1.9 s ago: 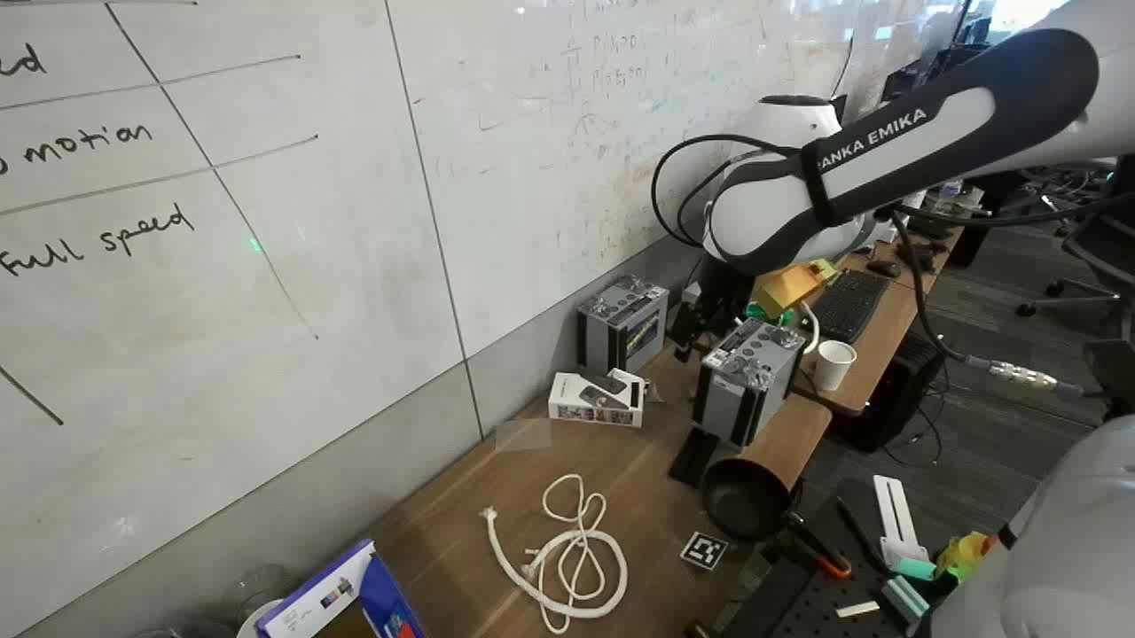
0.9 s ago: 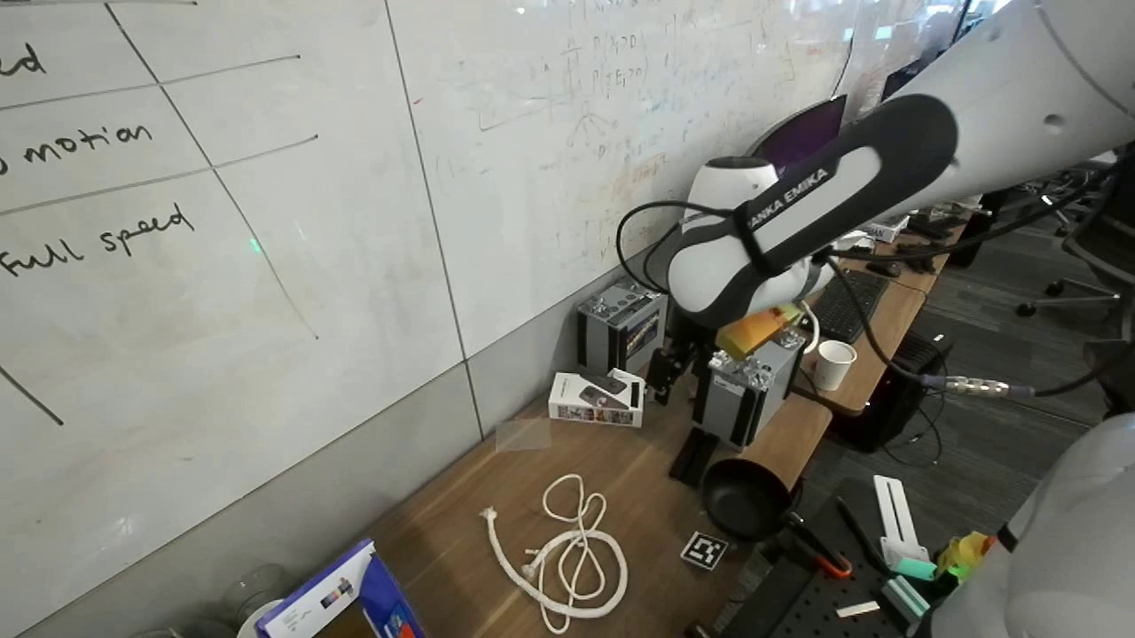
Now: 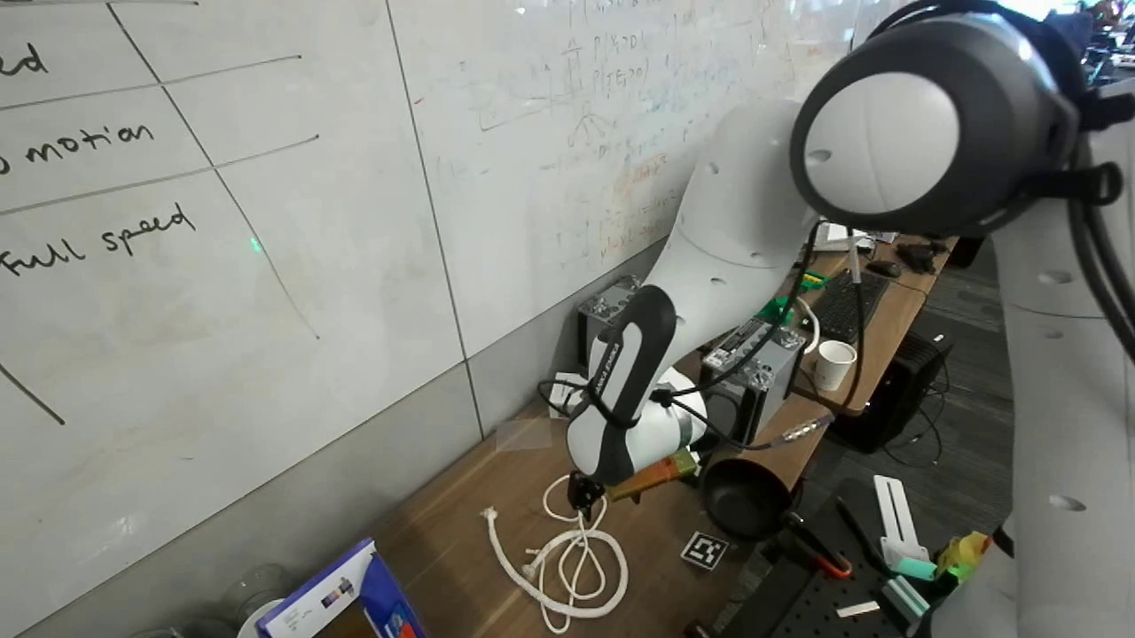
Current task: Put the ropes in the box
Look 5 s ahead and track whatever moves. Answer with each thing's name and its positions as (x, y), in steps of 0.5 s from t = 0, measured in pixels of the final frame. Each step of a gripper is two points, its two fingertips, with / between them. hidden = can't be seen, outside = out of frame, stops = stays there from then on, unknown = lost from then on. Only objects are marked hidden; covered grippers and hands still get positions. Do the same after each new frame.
thin white rope: (571, 548) (571, 548) (571, 548) (571, 548) (571, 548) (571, 548) (571, 548) (571, 548) (573, 549) (566, 549) (542, 548)
gripper: (633, 498)/(589, 516) (619, 525)/(573, 529) (608, 525)/(564, 521) (617, 523)/(574, 518) (621, 523)/(579, 518) (612, 528)/(570, 527) (611, 527)/(568, 529) (616, 522)/(574, 523) (613, 523)/(580, 524) (599, 531)/(590, 531) (567, 535)/(565, 536)

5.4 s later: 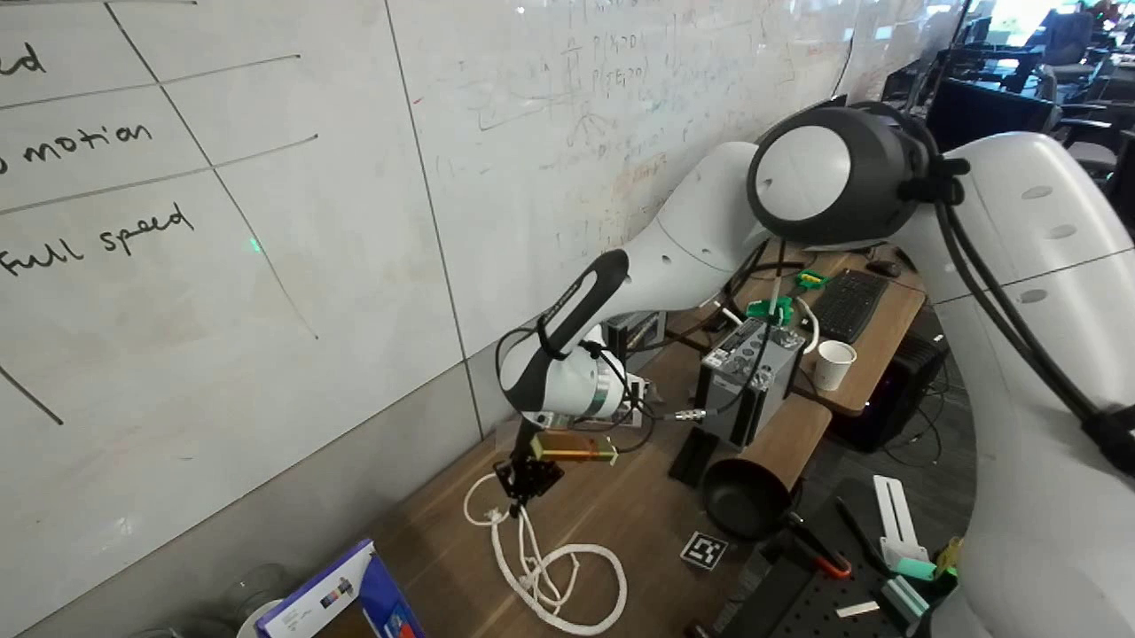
thin white rope: (523, 548) (436, 508) (361, 473) (308, 461) (284, 514) (264, 560) (278, 578) (301, 593) (310, 608) (310, 622) hidden
gripper: (518, 514)/(516, 514) (432, 485)/(430, 485) (361, 419)/(357, 419) (266, 403)/(260, 404) (249, 484)/(243, 485) (269, 512)/(263, 514) (284, 542)/(280, 544) (323, 567)/(319, 569) (341, 605)/(337, 607) (355, 632)/(351, 634) (361, 631)/outside

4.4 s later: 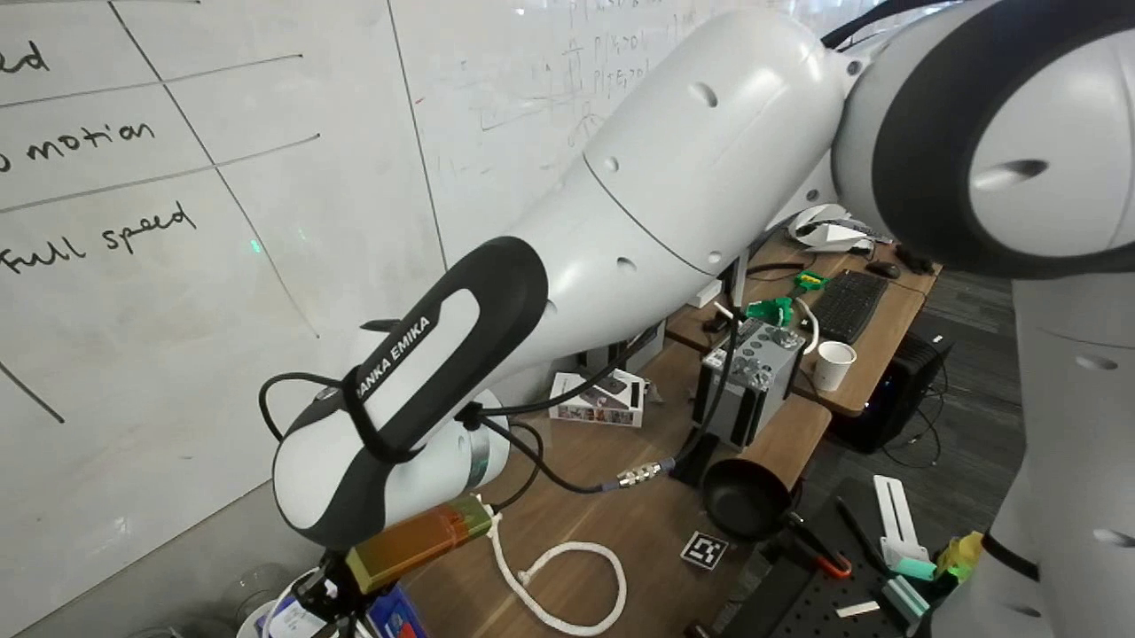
gripper: (353, 630)/(350, 632) (356, 634)/(350, 636) (394, 598)/(349, 627) (471, 525)/(423, 568) (549, 499)/(523, 549) (598, 503)/(566, 544) (640, 555)/(598, 585) (635, 589)/(587, 607) stops

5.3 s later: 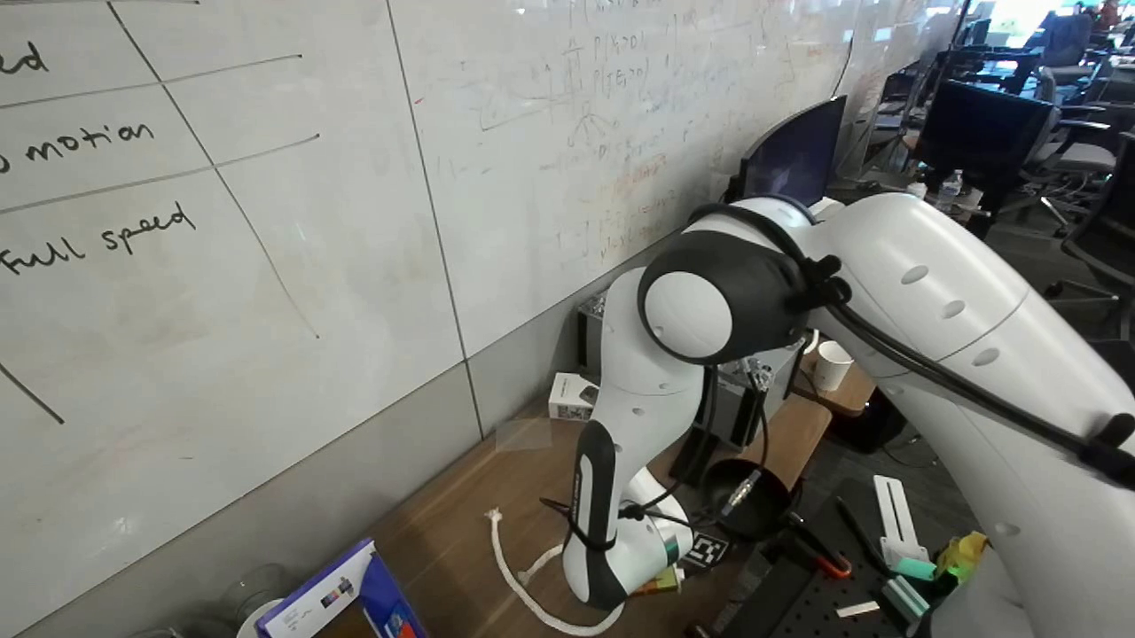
thick white rope: (560, 579) (554, 579) (548, 579) (541, 580) (509, 583) (457, 560) (408, 520) (348, 502) (305, 515) (262, 528) (264, 556)
gripper: (636, 588)/(589, 596) (633, 587)/(587, 595) (627, 588)/(590, 593) (602, 590)/(591, 592) (569, 595)/(563, 596) (499, 540)/(493, 541) (438, 491)/(431, 493) (366, 444)/(356, 446) (306, 432)/(293, 435) (250, 425)/(234, 428) (281, 466)/(267, 471)

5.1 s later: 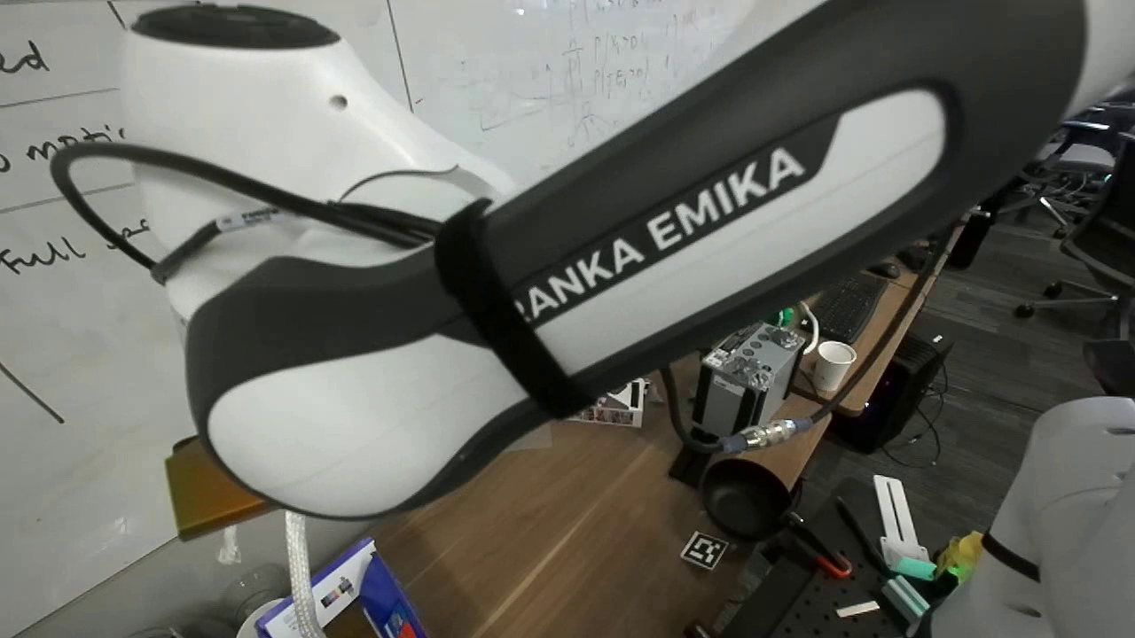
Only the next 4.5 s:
thick white rope: (282, 571) (348, 601) (378, 603) (365, 605) hidden hidden hidden hidden hidden hidden
gripper: (298, 486)/(284, 491) (374, 543)/(363, 549) (402, 560)/(392, 566) (389, 551)/(380, 555) (385, 572)/(359, 588) (431, 549)/(372, 596) (553, 451)/(504, 505) (636, 379)/(587, 426) (737, 333)/(697, 375) (789, 318)/(752, 356)

